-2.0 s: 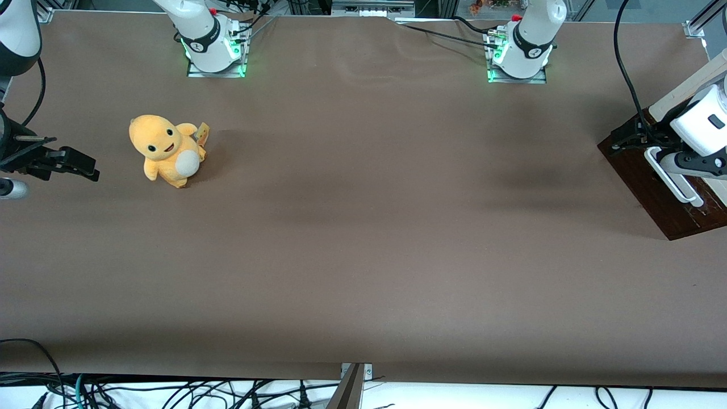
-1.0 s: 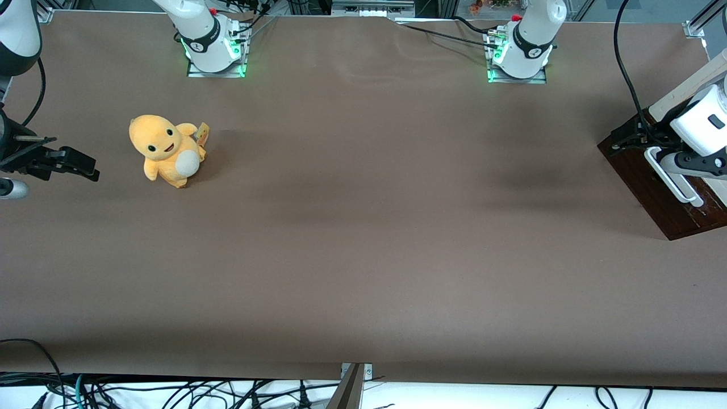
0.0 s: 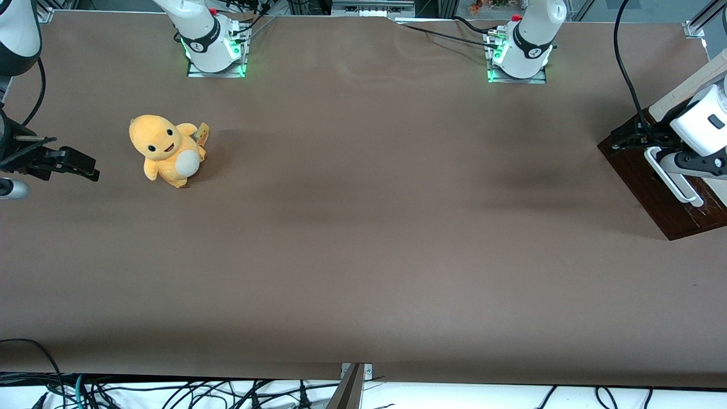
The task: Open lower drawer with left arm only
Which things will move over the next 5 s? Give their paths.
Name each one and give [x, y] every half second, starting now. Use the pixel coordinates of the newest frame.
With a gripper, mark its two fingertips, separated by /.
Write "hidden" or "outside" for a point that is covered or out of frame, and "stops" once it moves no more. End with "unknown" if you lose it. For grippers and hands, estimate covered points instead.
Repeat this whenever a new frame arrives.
gripper: [610, 151]/[655, 157] [610, 151]/[654, 157] [606, 152]/[650, 157] [589, 163]/[630, 163] [599, 170]/[641, 167] [615, 174]/[660, 172] [620, 180]/[664, 178] [633, 187]/[674, 187] [636, 188]/[672, 189] [642, 188]/[676, 186] [657, 187]/[689, 183]

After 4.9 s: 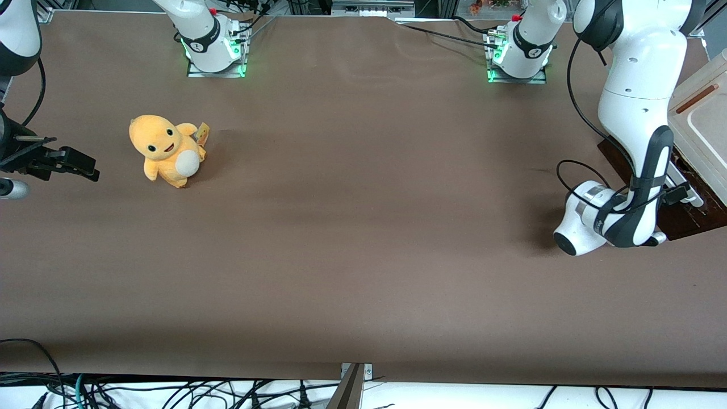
wooden lower drawer with white handle: [701, 164] [701, 164] [701, 164] [701, 164] [697, 165] [690, 168] [683, 172] [677, 175] [673, 176] [669, 177] [667, 178]
gripper: [655, 188]/[687, 183] [665, 187]/[688, 184] [672, 186]/[683, 185] [674, 187]/[682, 186] [669, 190]/[677, 189] [663, 193]/[671, 192] [657, 197]/[664, 196] [649, 201]/[656, 200] [647, 201]/[654, 200] [643, 201]/[650, 200] [633, 202]/[645, 201]

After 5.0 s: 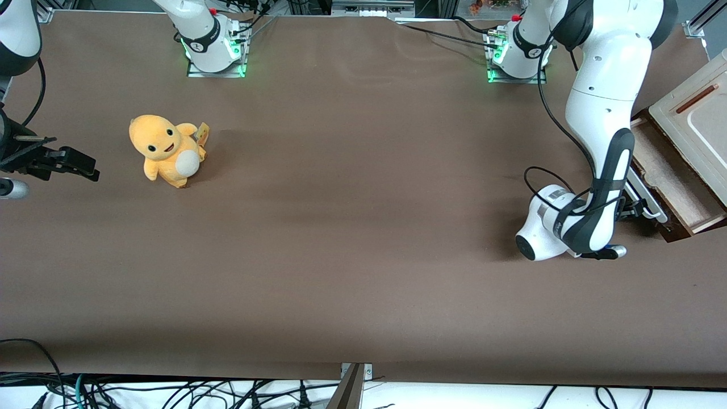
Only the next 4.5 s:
gripper: [634, 202]/[645, 201] [598, 209]/[631, 201] [567, 221]/[602, 207] [559, 224]/[595, 209] [571, 218]/[609, 208] [607, 220]/[647, 217] [615, 183]/[659, 189] [604, 147]/[651, 155] stops

